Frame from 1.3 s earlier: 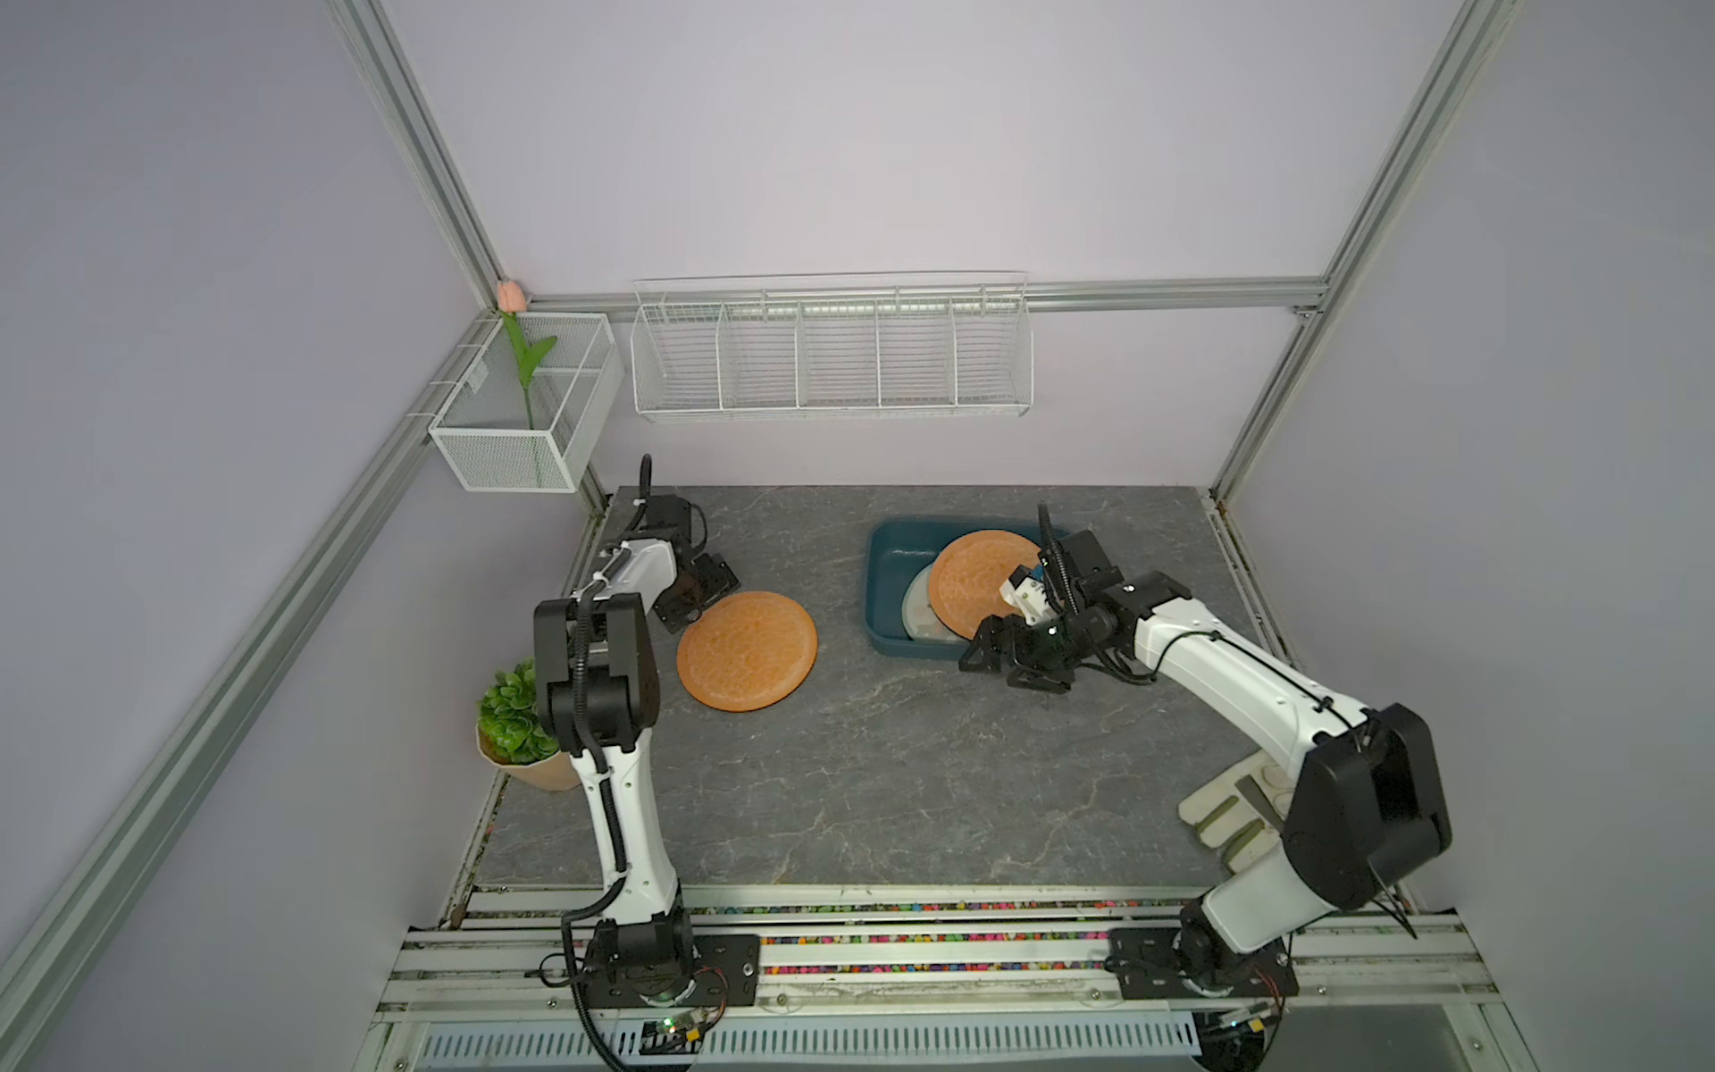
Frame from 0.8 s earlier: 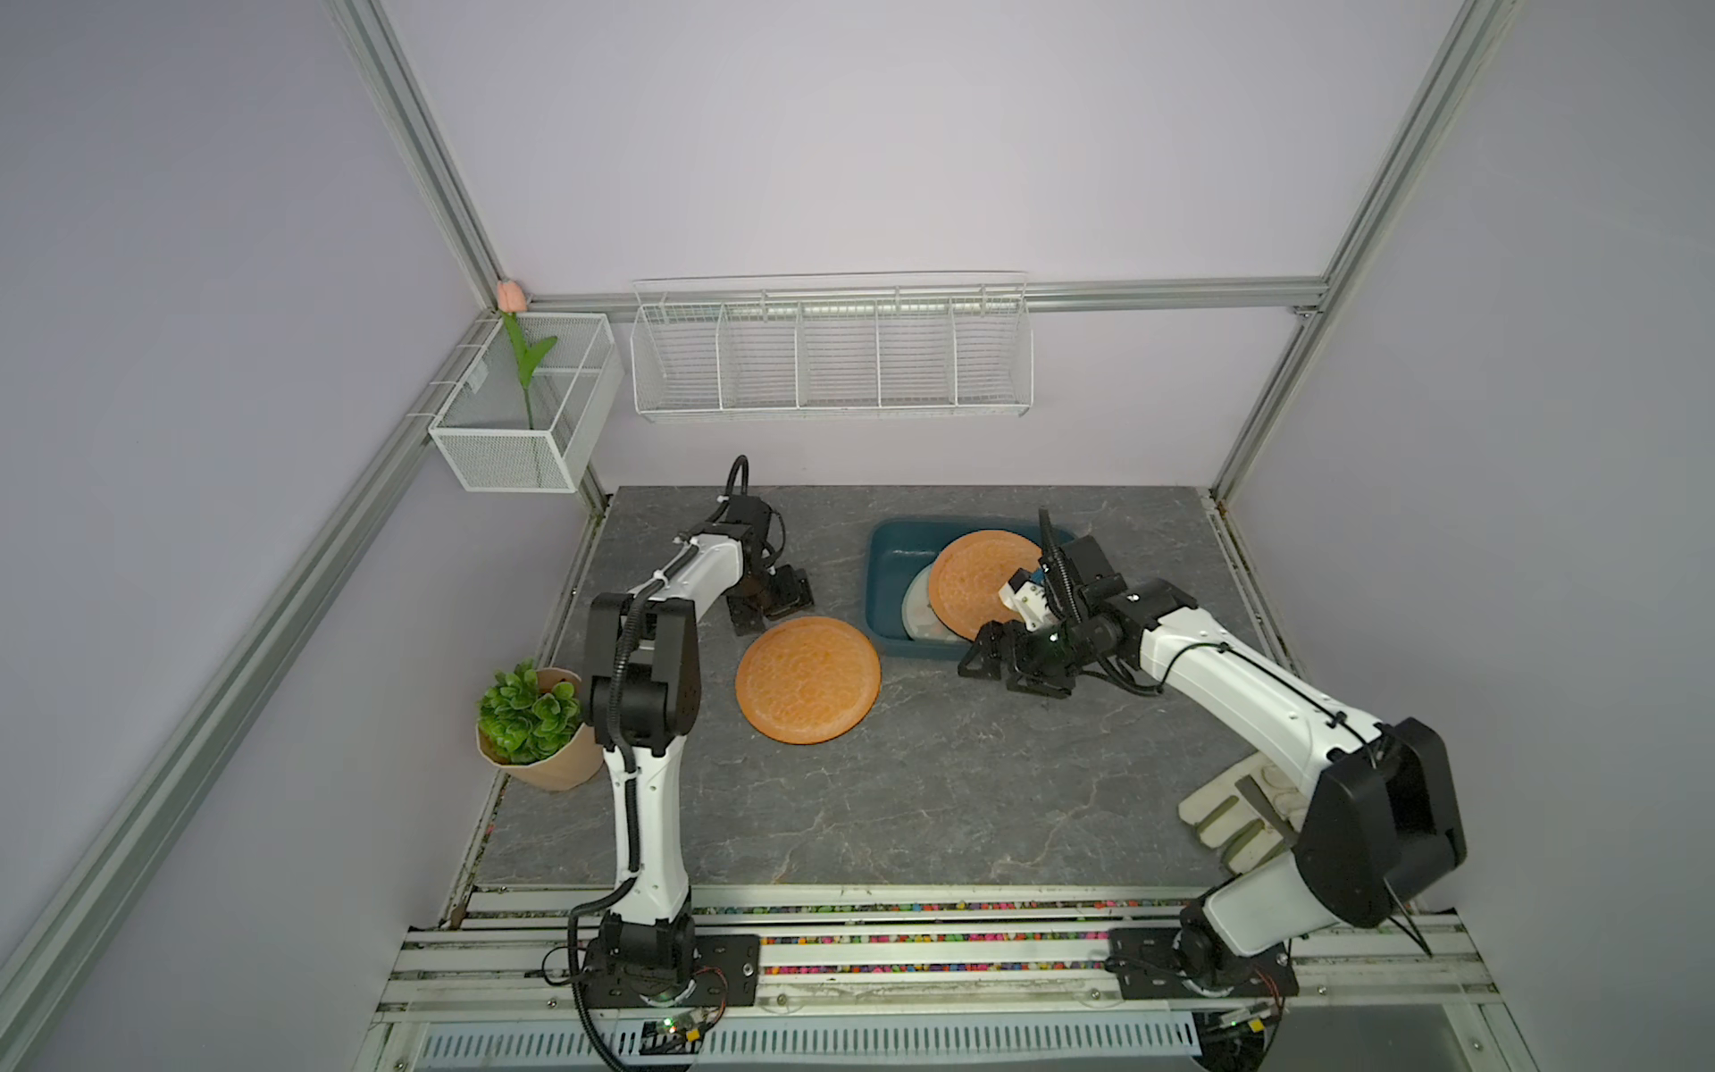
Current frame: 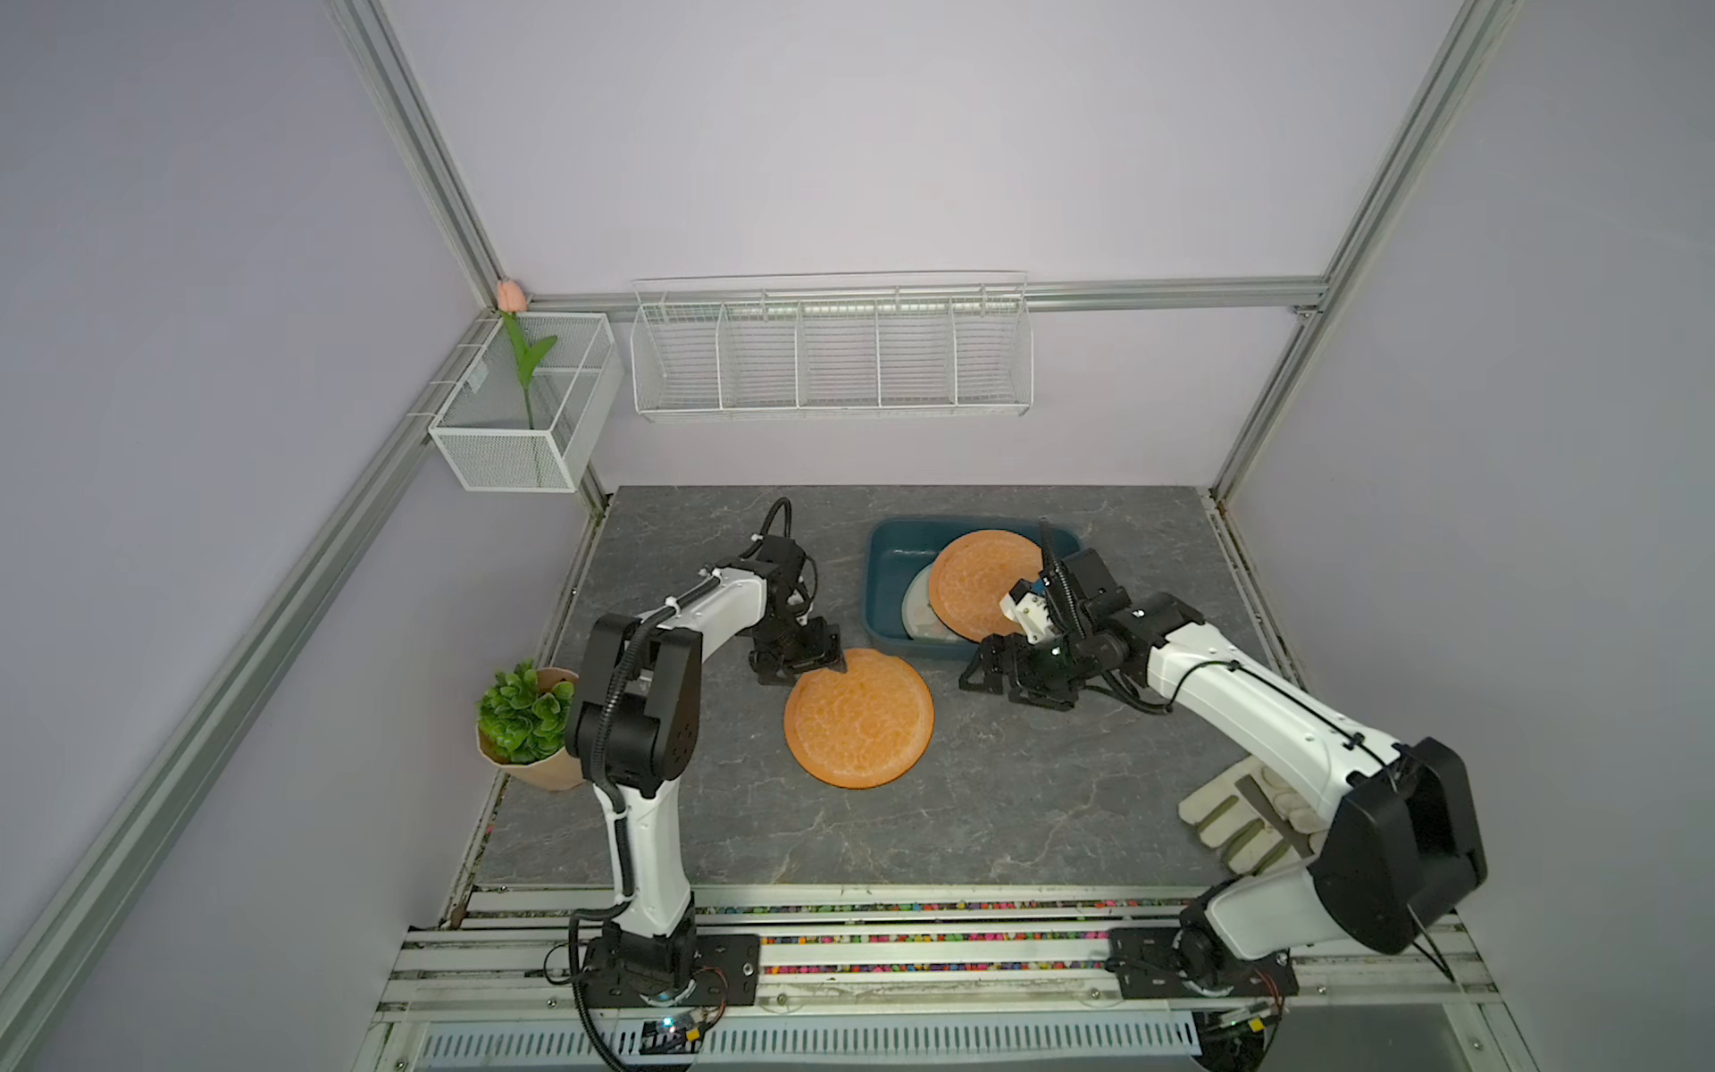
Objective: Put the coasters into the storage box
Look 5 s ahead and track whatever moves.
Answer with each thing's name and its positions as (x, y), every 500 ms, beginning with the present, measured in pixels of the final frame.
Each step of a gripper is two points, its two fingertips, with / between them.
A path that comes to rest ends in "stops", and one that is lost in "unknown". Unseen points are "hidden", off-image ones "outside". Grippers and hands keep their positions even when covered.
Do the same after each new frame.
round cork coaster: (860, 718) (874, 724) (874, 724) (874, 724) (874, 724) (876, 724) (874, 721) (882, 718) (880, 720) (894, 695) (931, 630)
robot's left gripper: (798, 684)/(846, 672) (797, 721)/(845, 705) (799, 721)/(842, 703) (802, 722)/(843, 707) (804, 723)/(842, 708) (804, 723)/(842, 709) (806, 723)/(841, 710) (816, 726)/(823, 723) (817, 727)/(818, 726) (809, 744)/(834, 733) (809, 733)/(843, 717)
robot's right gripper: (961, 685)/(1009, 698) (934, 707)/(985, 713) (922, 723)/(979, 726) (891, 722)/(947, 721) (883, 731)/(935, 729) (911, 734)/(965, 733) (902, 735)/(948, 734) (898, 737)/(943, 736) (911, 741)/(931, 741) (919, 728)/(929, 728) (970, 636)/(977, 637)

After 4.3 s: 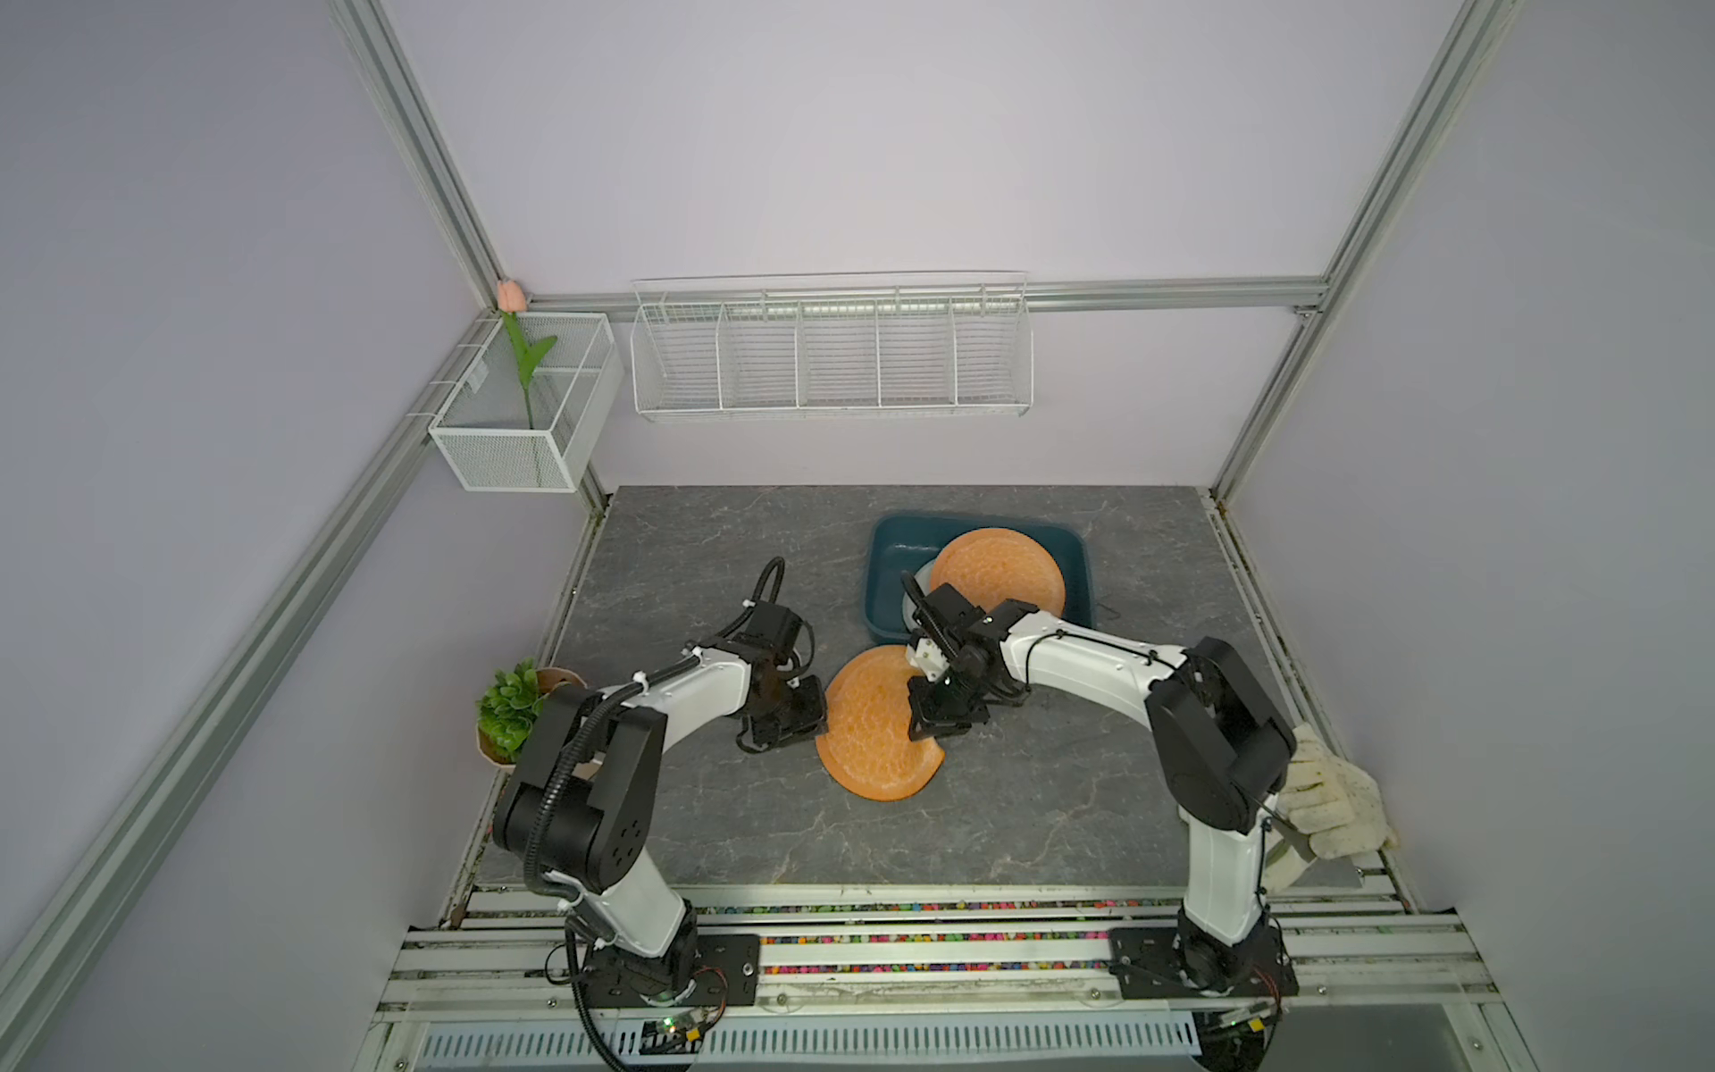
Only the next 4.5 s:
round cork coaster: (879, 721) (916, 656) (953, 591) stops
robot's left gripper: (813, 736)/(826, 731) (807, 736)/(840, 721) (811, 726)/(846, 710) (812, 723)/(847, 707) (811, 722)/(846, 705) (773, 695)/(831, 677) (680, 652)/(748, 634) (637, 652)/(704, 631) stops
robot's right gripper: (911, 738)/(922, 737) (949, 686)/(958, 685) (981, 592)/(988, 593) (991, 599)/(998, 601) (993, 613)/(1038, 621) (1011, 609)/(1064, 615) (1053, 613)/(1108, 612) (1104, 640)/(1159, 641) stops

